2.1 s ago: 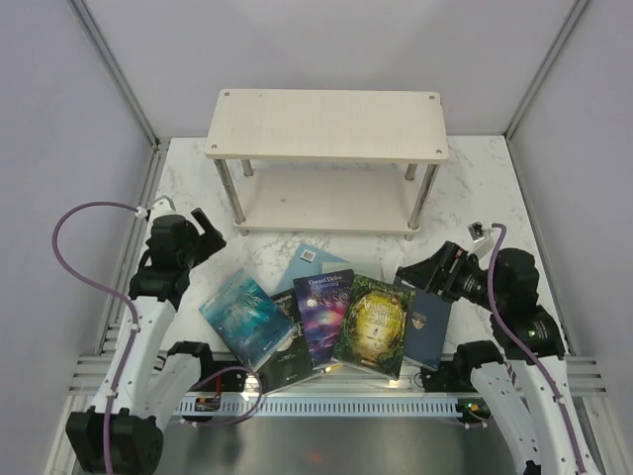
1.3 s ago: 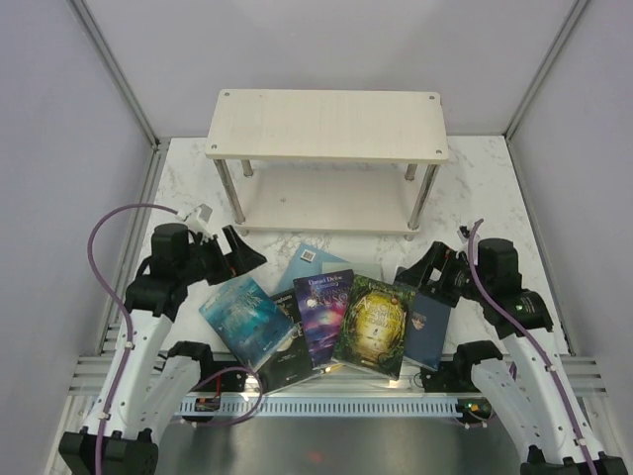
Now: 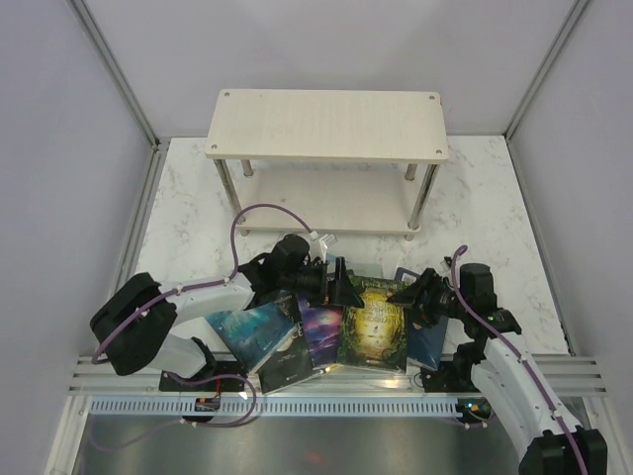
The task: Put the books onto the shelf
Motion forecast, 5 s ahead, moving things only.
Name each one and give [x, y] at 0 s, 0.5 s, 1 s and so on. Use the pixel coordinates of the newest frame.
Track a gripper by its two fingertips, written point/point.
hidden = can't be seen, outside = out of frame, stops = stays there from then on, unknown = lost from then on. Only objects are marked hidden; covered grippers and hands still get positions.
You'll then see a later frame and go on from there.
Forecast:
green and gold book: [374, 325] [377, 320] [375, 297] [369, 277] [361, 273] [335, 261] [325, 255] [323, 251] [323, 246] [317, 244] [310, 243]
robot's left gripper: [343, 308]/[363, 306] [346, 308]/[365, 304] [334, 306]/[354, 303] [342, 291]/[346, 288] [352, 290]/[352, 288] [333, 286]/[334, 285] [317, 272]/[319, 270] [317, 262]/[318, 261] [317, 261]/[317, 260] [318, 260]/[318, 259] [319, 266]/[320, 264]
robot's right gripper: [387, 300]/[396, 313] [387, 300]/[388, 301] [388, 272]/[389, 273] [388, 257]/[388, 259] [381, 256]/[380, 257] [374, 252]/[375, 270] [373, 268]/[377, 287] [367, 268]/[372, 287] [374, 257]/[369, 274] [362, 262]/[359, 279] [338, 271]/[339, 274]

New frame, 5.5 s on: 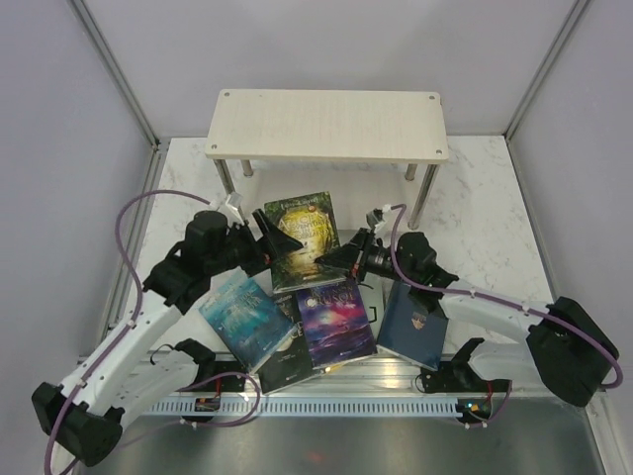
green and gold book: [304, 242] [287, 217] [274, 197] stops
robot's left gripper: [280, 259]/[301, 245] [223, 283]/[252, 268] [209, 299]/[239, 283] [211, 297]/[243, 283] [215, 290]/[248, 277] [222, 289]/[254, 276] [223, 290]/[254, 276] [256, 304]/[281, 292] [286, 304]/[308, 293] [309, 303]/[327, 293] [315, 311]/[326, 303]
robot's right gripper: [316, 260]/[317, 262] [284, 224]/[285, 227] [282, 211]/[284, 213] [279, 201]/[281, 203] [279, 205]/[281, 207] [279, 208]/[283, 211] [291, 202]/[313, 216] [337, 225]/[365, 234] [362, 291]/[381, 295] [358, 297]/[371, 301] [356, 298]/[366, 301]

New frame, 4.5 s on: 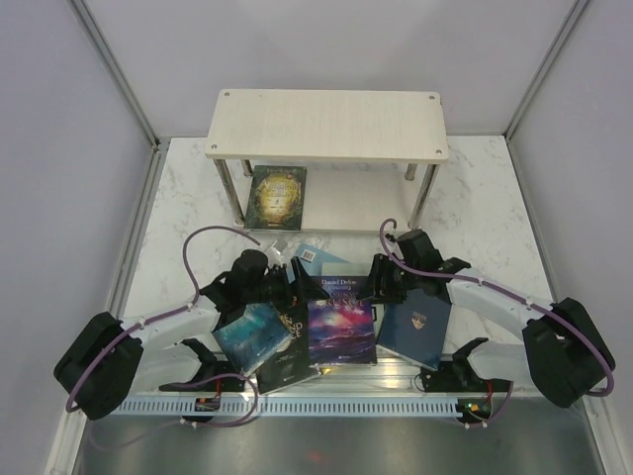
purple book: [341, 320] [338, 323] [333, 313] [328, 296] [323, 274] [323, 265] [323, 255] [305, 220] [292, 196] [285, 193] [280, 192]
robot's left gripper: [311, 306]/[328, 296] [316, 312]/[327, 304] [324, 310]/[326, 309] [300, 273]/[301, 272] [304, 263]/[303, 261] [300, 249]/[303, 244] [248, 261]/[270, 248] [234, 280]/[256, 267] [231, 288]/[254, 275] stops
robot's right gripper: [358, 298]/[370, 301] [356, 298]/[365, 301] [347, 294]/[367, 300] [348, 289]/[366, 297] [345, 280]/[350, 283] [346, 272]/[347, 273] [341, 260]/[343, 262] [324, 228]/[325, 230] [309, 204]/[310, 206] [295, 196]/[297, 198] [289, 197]/[291, 199]

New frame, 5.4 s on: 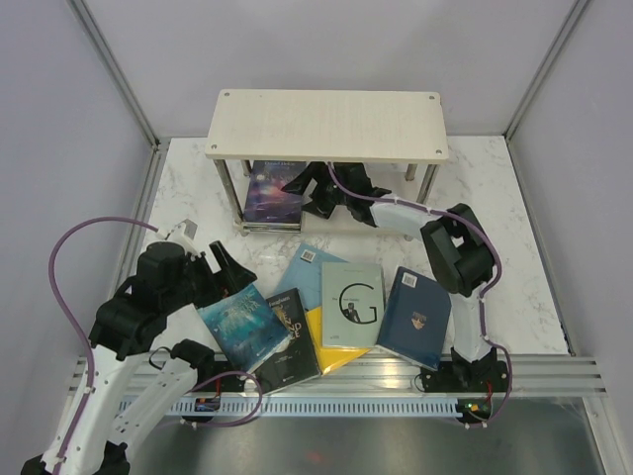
teal ocean book: [244, 323] [244, 323] [244, 323] [244, 323] [242, 327] [256, 317] [286, 282] [289, 268] [287, 268] [290, 264] [294, 250]
robot's left gripper: [228, 287]/[255, 275] [232, 298]/[259, 284] [232, 306]/[259, 289] [230, 308]/[255, 290] [229, 309]/[254, 290] [225, 302]/[250, 283] [236, 289]/[259, 275] [261, 281]/[276, 271] [279, 273]/[282, 269] [283, 268]/[285, 265] [286, 252]/[288, 249]
robot's right gripper: [286, 189]/[305, 206] [310, 219]/[335, 231] [260, 282]/[282, 283] [242, 295]/[262, 296] [245, 303]/[248, 304] [262, 301]/[266, 302] [311, 250]/[315, 251] [308, 245]/[309, 248] [306, 246]/[306, 250] [308, 245]/[308, 254] [307, 256]/[307, 262]

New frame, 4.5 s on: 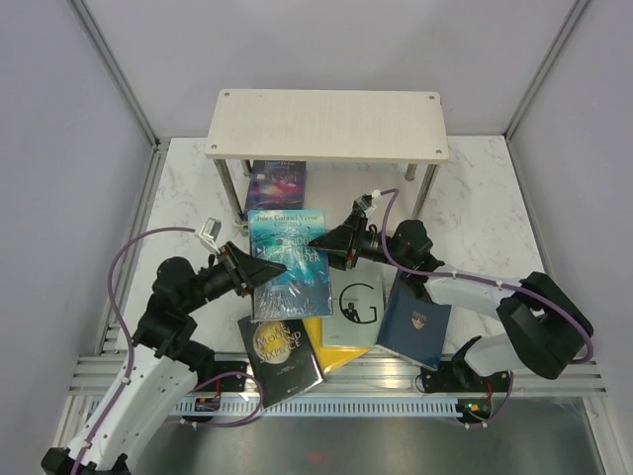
teal ocean book: [290, 264] [294, 250] [297, 246] [296, 241] [287, 226] [278, 211] [272, 189] [272, 181] [274, 185] stops
robot's left gripper: [283, 268]/[285, 265] [286, 252]/[288, 249] [290, 252]/[292, 248] [290, 250]/[293, 245] [259, 255]/[279, 242] [239, 261]/[262, 250] [229, 266]/[255, 256] [227, 262]/[255, 253] [229, 258]/[258, 249] [232, 264]/[260, 255] [237, 278]/[264, 266]
robot's right gripper: [308, 245]/[308, 254] [307, 256]/[307, 262] [313, 262]/[313, 269] [315, 265]/[316, 271] [311, 252]/[313, 257] [291, 221]/[294, 227] [286, 195]/[289, 200] [285, 187]/[288, 193] [286, 185]/[301, 203] [310, 216]/[331, 231] [283, 282]/[305, 287]

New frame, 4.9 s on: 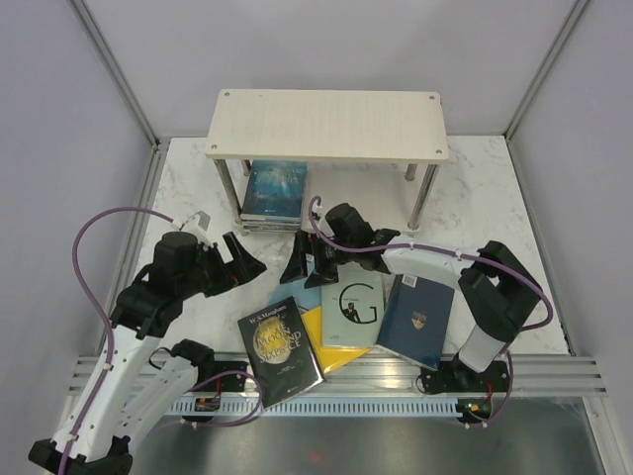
black book with gold moon: [280, 351] [279, 351] [276, 352] [278, 344] [284, 304] [287, 287] [289, 270] [294, 262] [295, 264] [295, 261] [296, 259]
robot's left gripper: [236, 278]/[264, 266] [238, 279]/[265, 266] [236, 282]/[261, 269] [235, 283]/[260, 271] [241, 281]/[265, 269] [252, 276]/[273, 266] [268, 267]/[283, 259] [284, 261]/[285, 260] [286, 261]/[287, 259] [286, 254]/[287, 251] [283, 252]/[283, 249]
robot's right gripper: [283, 280]/[305, 284] [276, 309]/[299, 309] [279, 317]/[285, 318] [281, 315]/[286, 316] [307, 269]/[310, 270] [316, 248]/[319, 250] [318, 232]/[319, 234] [320, 231]/[321, 234] [319, 252]/[323, 262] [317, 259]/[320, 267] [310, 268]/[311, 271]

